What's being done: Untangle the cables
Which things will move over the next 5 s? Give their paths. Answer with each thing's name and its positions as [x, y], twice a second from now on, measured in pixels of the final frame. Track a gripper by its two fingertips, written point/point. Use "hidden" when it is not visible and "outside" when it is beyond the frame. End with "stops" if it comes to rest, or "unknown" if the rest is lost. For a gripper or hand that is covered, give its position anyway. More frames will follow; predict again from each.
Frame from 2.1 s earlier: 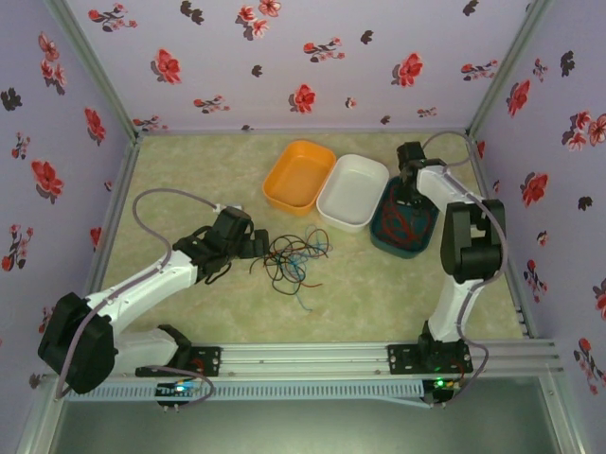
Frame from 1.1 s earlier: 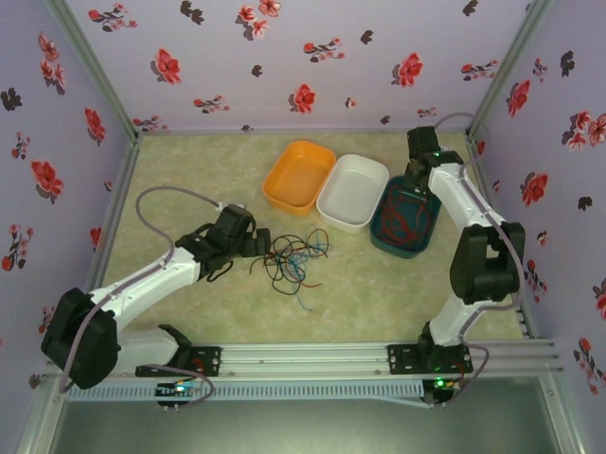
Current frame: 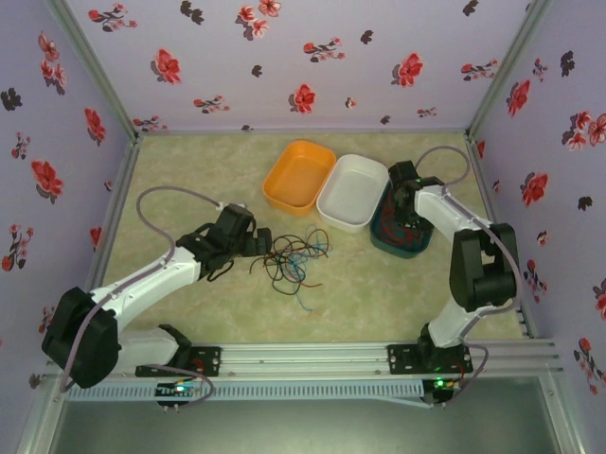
red cable: [295, 258] [295, 258] [295, 258] [295, 258] [295, 258] [295, 258] [295, 258] [295, 258] [293, 258] [288, 253] [289, 240]
black cable bundle: [289, 259] [289, 259] [289, 259] [289, 259] [289, 259] [289, 259] [289, 259] [288, 260] [285, 260] [279, 260] [282, 248]
blue cable: [303, 253] [303, 253] [303, 253] [303, 253] [303, 253] [303, 253] [303, 253] [302, 255] [299, 256] [291, 254] [289, 246]
blue cable: [297, 273] [297, 273] [297, 273] [297, 273] [297, 273] [297, 273] [297, 273] [297, 273] [296, 273] [292, 268] [289, 256]
robot's left gripper: [230, 239]/[263, 236] [230, 239]/[264, 236] [231, 239]/[264, 237] [232, 239]/[265, 236] [232, 238]/[265, 234] [234, 242]/[263, 235] [240, 244]/[269, 236] [242, 245]/[270, 237] [242, 247]/[270, 239] [242, 248]/[269, 240] [247, 243]/[271, 237]
robot's right gripper: [412, 222]/[424, 224] [411, 215]/[412, 216] [406, 226]/[407, 226] [404, 223]/[415, 228] [380, 206]/[396, 209] [333, 229]/[345, 229] [328, 238]/[337, 237] [323, 240]/[331, 239] [321, 241]/[322, 241] [310, 219]/[311, 219] [306, 207]/[307, 207]

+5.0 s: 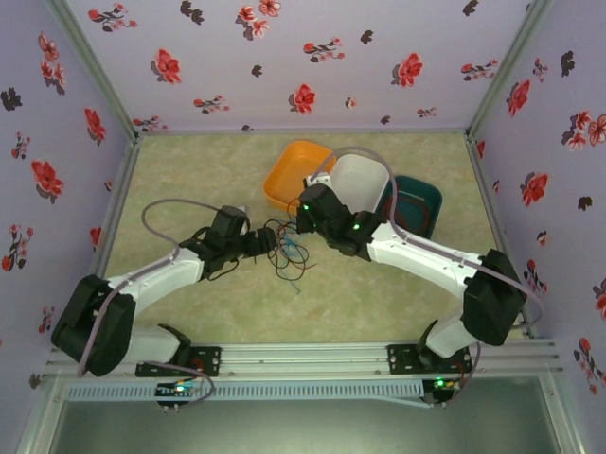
red cable: [289, 240] [287, 236] [284, 236] [283, 235] [282, 235] [282, 233] [283, 229] [287, 221] [294, 210] [300, 200] [331, 174]
blue cable: [289, 256] [285, 254] [276, 260] [271, 260] [270, 258] [270, 256] [271, 256] [275, 253] [282, 246] [289, 240] [289, 240]
robot's left gripper: [247, 243]/[271, 237] [238, 227]/[265, 226] [244, 221]/[273, 227] [258, 216]/[273, 220] [265, 211]/[271, 213] [266, 210]/[266, 210] [264, 211]/[266, 212] [238, 206]/[267, 213] [220, 216]/[252, 217] [212, 217]/[244, 215] [205, 219]/[238, 215]
robot's right gripper: [306, 207]/[307, 207] [296, 208]/[297, 208] [286, 211]/[286, 211] [282, 213]/[283, 212] [281, 215]/[282, 215] [276, 218]/[291, 213] [280, 221]/[280, 221] [294, 201]/[295, 200] [302, 191]/[302, 191] [307, 190]/[308, 190] [338, 164]/[339, 164]

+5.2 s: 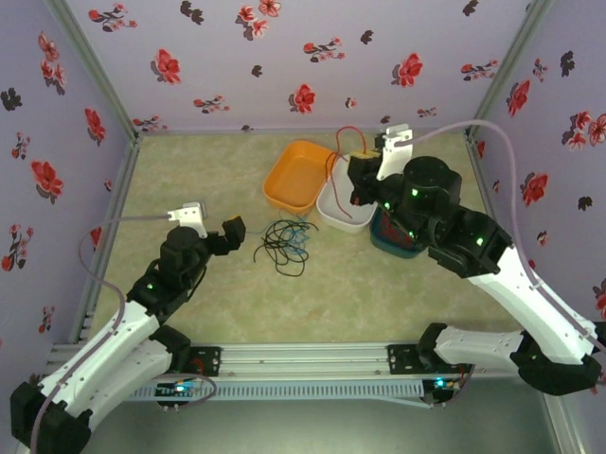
red cable: [341, 166] [372, 153] [393, 157] [407, 162] [413, 184] [415, 196] [414, 206] [411, 211] [408, 214] [404, 217] [404, 217]
robot's left gripper: [203, 220]/[236, 216] [207, 226]/[241, 222] [215, 226]/[249, 222] [216, 227]/[249, 223] [218, 228]/[251, 224] [217, 227]/[250, 223] [216, 229]/[249, 224] [217, 227]/[250, 222] stops
robot's right gripper: [353, 154]/[354, 154] [381, 139]/[382, 139] [402, 140]/[403, 140] [417, 143]/[418, 143] [428, 159]/[429, 160] [434, 175]/[435, 175] [435, 181]/[436, 181] [429, 190]/[430, 190] [426, 196]/[427, 196] [414, 203]/[414, 203] [402, 202]/[412, 204]

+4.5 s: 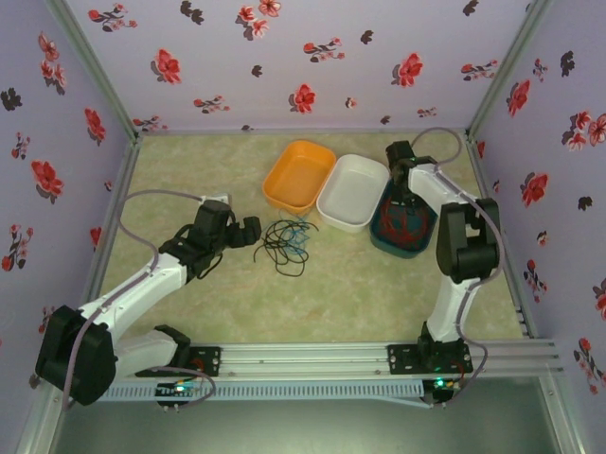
black cable bundle: [284, 245] [284, 245] [284, 245] [284, 245] [284, 246] [276, 258] stops
blue cable: [296, 237] [296, 237] [296, 237] [296, 237] [296, 241] [286, 256] [284, 259] [286, 257] stops
blue cable: [289, 240] [289, 240] [289, 240] [289, 240] [289, 242] [280, 255] stops
robot's left gripper: [220, 227]/[253, 223] [220, 227]/[253, 223] [223, 224]/[255, 220] [222, 231]/[251, 221] [223, 236]/[251, 224] [223, 238]/[250, 224] [225, 238]/[252, 225] [229, 251]/[255, 239] stops
robot's right gripper: [413, 203]/[414, 203] [402, 202]/[413, 203] [390, 189]/[407, 192] [309, 227]/[325, 225] [296, 237]/[301, 236] [280, 263]/[284, 262] [291, 233]/[307, 230] [297, 223]/[319, 220] [296, 229]/[318, 227] [304, 235]/[319, 234] [305, 233]/[319, 232]

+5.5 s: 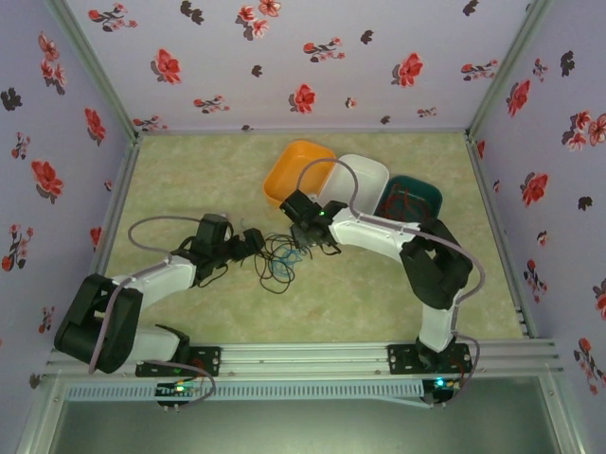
blue cable: [288, 256] [288, 256] [287, 255] [287, 254] [287, 233] [285, 223] [282, 217] [276, 211] [281, 212] [288, 207] [304, 200]
blue cable: [278, 256] [278, 256] [278, 256] [278, 255] [282, 236] [280, 228] [276, 222] [267, 217] [249, 231] [236, 247] [230, 251]
robot's left gripper: [234, 251]/[260, 239] [235, 252]/[260, 239] [235, 251]/[261, 238] [235, 251]/[261, 238] [234, 234]/[259, 225] [227, 213]/[253, 210] [261, 216]/[275, 223] [265, 218]/[265, 218] [239, 231]/[239, 231] [220, 257]/[222, 256] [211, 258]/[212, 257]
robot's right gripper: [302, 236]/[321, 231] [308, 237]/[323, 230] [306, 239]/[320, 231] [306, 229]/[306, 229] [294, 197]/[295, 196] [291, 182]/[292, 181] [286, 184]/[286, 184] [292, 183]/[293, 183] [323, 185]/[324, 184] [340, 169]/[341, 169] [382, 141]/[383, 141]

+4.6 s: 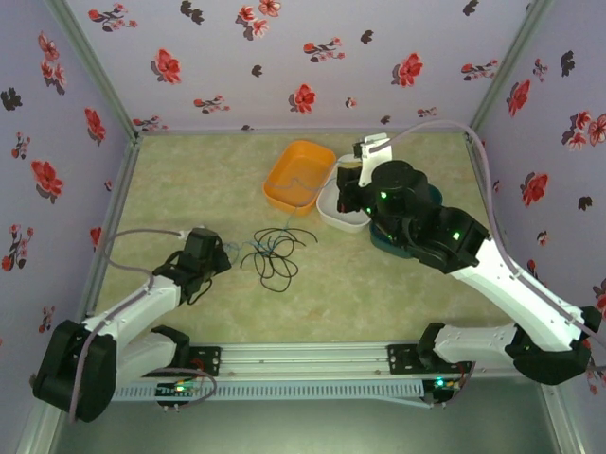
blue cable: [288, 205] [309, 198] [331, 190] [351, 185] [363, 188] [374, 190] [373, 185] [358, 178] [352, 186] [346, 193] [344, 198]
blue cable: [234, 250] [228, 252] [222, 254] [218, 255] [218, 252] [219, 249] [216, 243] [213, 235] stops
robot's left gripper: [218, 256]/[220, 255] [208, 259]/[208, 259] [204, 261]/[204, 261] [201, 263]/[202, 263] [195, 263]/[195, 263] [195, 251]/[195, 250] [196, 230]/[197, 229] [195, 221]/[195, 221] stops
robot's right gripper: [342, 167]/[343, 166] [399, 138]/[400, 138] [420, 133]/[421, 133] [457, 133]/[458, 133] [494, 140]/[495, 140] [477, 137]/[478, 137] [400, 129]/[401, 129] [396, 129]/[397, 129] [377, 147]/[377, 147] [369, 176]/[370, 176] [358, 183]/[368, 184]

